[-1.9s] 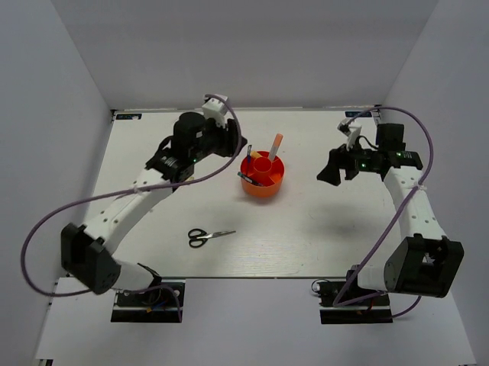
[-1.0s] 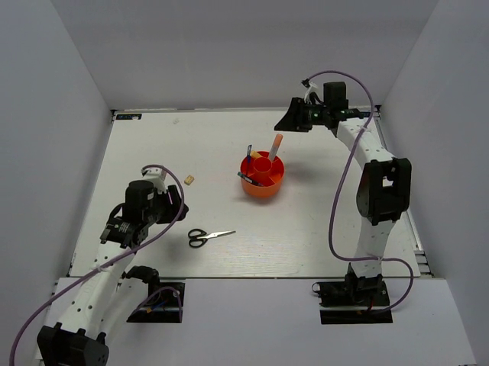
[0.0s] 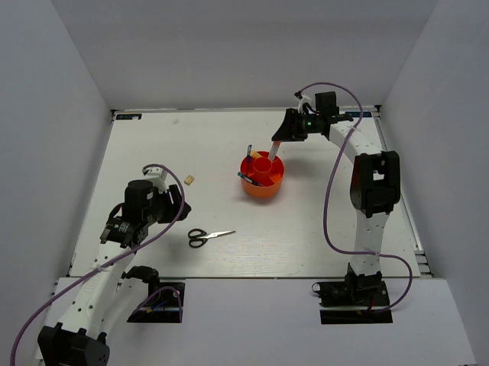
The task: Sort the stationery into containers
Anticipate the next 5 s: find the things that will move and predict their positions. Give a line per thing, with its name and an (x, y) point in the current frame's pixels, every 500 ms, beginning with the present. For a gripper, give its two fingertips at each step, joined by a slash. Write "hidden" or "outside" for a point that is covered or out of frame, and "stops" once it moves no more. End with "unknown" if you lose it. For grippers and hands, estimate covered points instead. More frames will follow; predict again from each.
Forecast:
orange-capped highlighter: (275, 148) (276, 149) (277, 152) (275, 159) (271, 163) (265, 160) (265, 160) (265, 160) (265, 160) (265, 160) hidden
blue pen: (249, 155) (250, 154) (253, 153) hidden hidden (259, 152) (259, 152) (259, 152) (259, 152) (259, 152) hidden
black and teal marker: (249, 179) (248, 178) (246, 176) (242, 170) (241, 167) (240, 172) (240, 172) (240, 172) (240, 172) (240, 172) hidden
robot's left gripper: (175, 208)/(190, 207) (175, 208)/(189, 207) (176, 209)/(189, 208) (176, 210)/(190, 209) (178, 210)/(192, 209) (183, 210)/(190, 208) (184, 179)/(198, 179) (185, 178)/(194, 179) (200, 174)/(204, 175) (252, 175)/(256, 177) (267, 170)/(271, 172)
robot's right gripper: (273, 139)/(279, 140) (273, 142)/(276, 142) (275, 143)/(278, 143) (271, 156)/(273, 155) (266, 165)/(276, 154) (283, 167)/(292, 161) (292, 190)/(298, 185) (292, 190)/(298, 184) (296, 186)/(298, 185) (302, 185)/(302, 185) (305, 184)/(305, 184)

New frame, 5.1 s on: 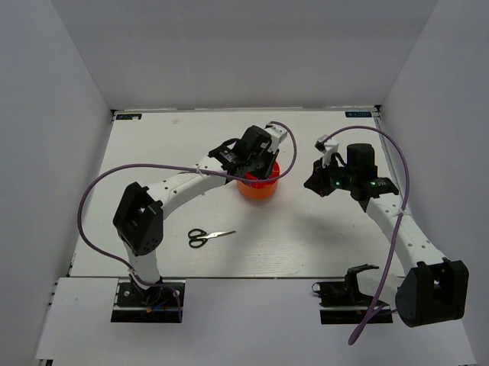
white eraser: hidden hidden hidden hidden hidden hidden (154, 190) (154, 190) (154, 190) (153, 190) (170, 188)
robot's left gripper: (267, 170)/(271, 172) (270, 178)/(274, 180) (266, 175)/(270, 178) (264, 173)/(271, 178) (266, 178)/(266, 178) (167, 194)/(176, 188) (159, 200)/(165, 187) (153, 199)/(158, 187) (153, 197)/(158, 186) (152, 196)/(156, 188) (163, 195)/(165, 192)
robot's right gripper: (305, 184)/(305, 184) (305, 184)/(305, 184) (305, 184)/(305, 184) (305, 183)/(305, 183) (306, 183)/(307, 183) (306, 183)/(307, 182) (306, 183)/(308, 182) (307, 183)/(309, 181) (309, 182)/(311, 181) (311, 181)/(313, 180) (312, 181)/(316, 179)

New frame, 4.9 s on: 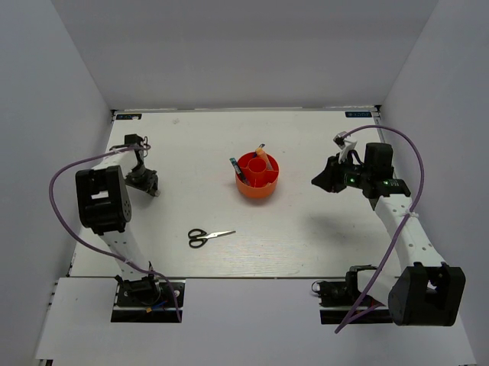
white eraser: (153, 191) (227, 178) (278, 163) hidden hidden hidden hidden (265, 182) stops
robot's left gripper: (155, 194)/(156, 191) (228, 176)/(232, 177) (277, 167)/(279, 170) (267, 177)/(269, 180) (263, 175)/(266, 178) (260, 176)/(265, 182) (264, 182)/(264, 182) (217, 198)/(223, 203) (197, 218)/(200, 220) (185, 223)/(191, 227) (188, 229)/(193, 232)
robot's right gripper: (312, 180)/(314, 179) (313, 180)/(316, 179) (318, 179)/(321, 178) (319, 179)/(322, 177) (320, 178)/(323, 177) (320, 178)/(323, 177) (319, 180)/(323, 178) (308, 187)/(308, 187) (303, 193)/(304, 192) stops

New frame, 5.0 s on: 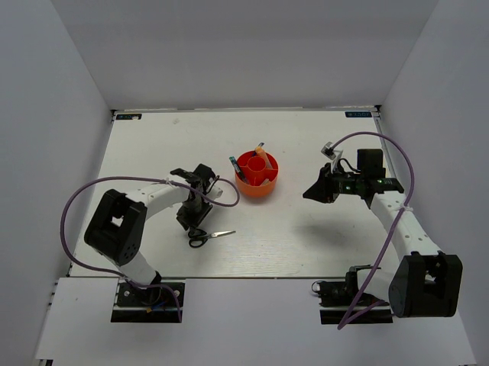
black-handled scissors: (209, 237) (208, 237) (208, 235) (215, 222) (239, 166) (241, 150) (239, 150) (239, 147) (237, 150) (238, 154) (241, 155)
robot's left gripper: (188, 229)/(193, 233) (189, 233)/(192, 234) (190, 233)/(191, 233) (197, 227)/(197, 227) (214, 154)/(215, 154) (234, 131)/(235, 132) (233, 132)/(233, 133) (234, 129)/(234, 130) (232, 132)/(233, 133) (234, 136)/(234, 137) (239, 137)/(239, 138)
robot's right gripper: (303, 194)/(304, 193) (303, 194)/(304, 193) (304, 193)/(305, 192) (305, 192)/(306, 191) (306, 193)/(307, 191) (314, 188)/(316, 187) (317, 187)/(318, 186) stops

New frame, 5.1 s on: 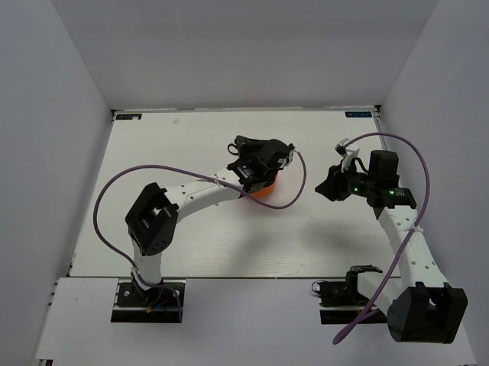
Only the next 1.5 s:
black-handled scissors: (242, 155) (248, 157) (256, 157) (262, 157)
robot's left gripper: (240, 137)/(239, 138) (245, 141)/(244, 145) (242, 131)/(251, 153) unknown

